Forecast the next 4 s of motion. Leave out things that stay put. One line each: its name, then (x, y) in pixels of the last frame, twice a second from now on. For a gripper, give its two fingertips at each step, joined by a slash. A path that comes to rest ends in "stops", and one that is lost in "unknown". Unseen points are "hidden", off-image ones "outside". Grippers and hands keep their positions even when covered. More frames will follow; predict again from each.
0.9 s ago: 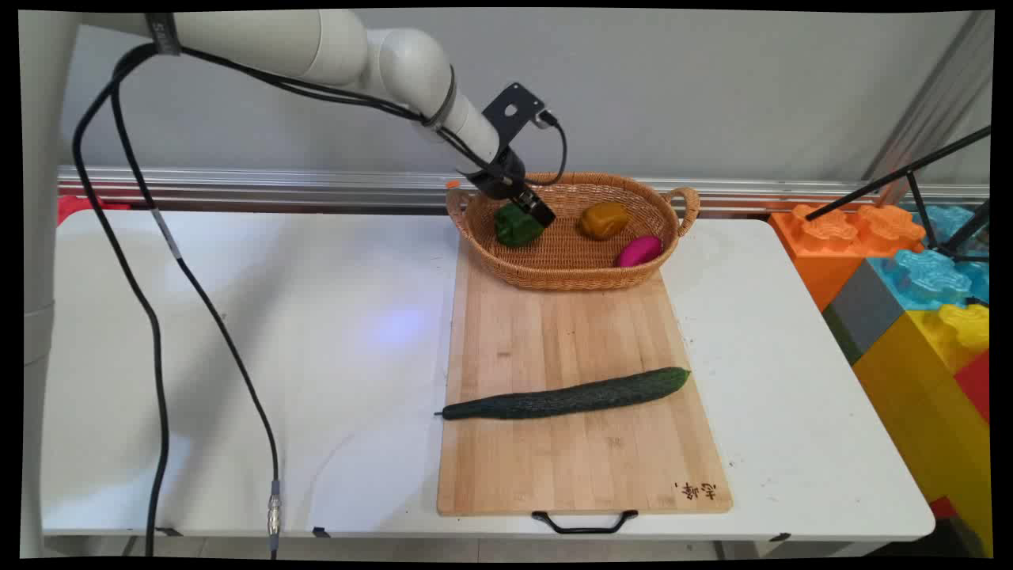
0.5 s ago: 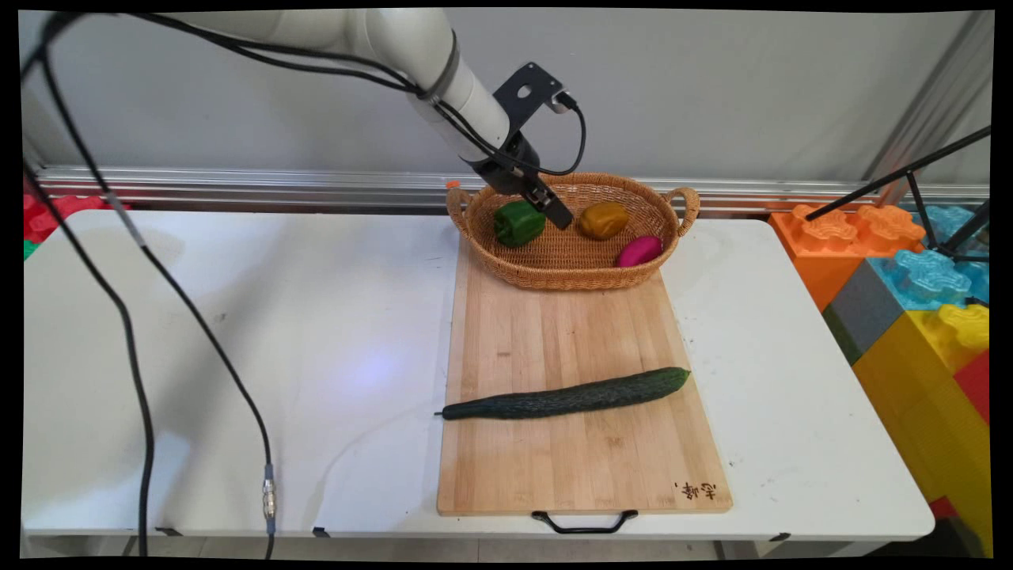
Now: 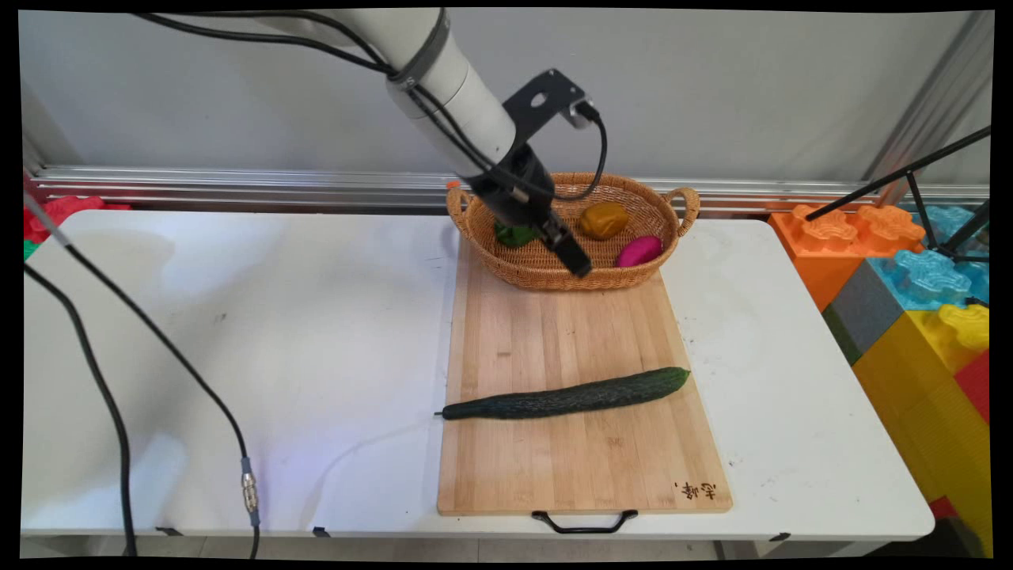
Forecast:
long green cucumber: (567, 397) (567, 397) (566, 396) (564, 394) (569, 382) (579, 356) (600, 263) (601, 187) (592, 179)
black robot gripper: (582, 274)/(584, 263) (554, 345)/(568, 340) (545, 390)/(557, 380) (547, 409)/(549, 390) (552, 405)/(548, 383) (562, 377)/(557, 356) (584, 279)/(578, 261) (591, 203)/(584, 187) (584, 193)/(576, 179)

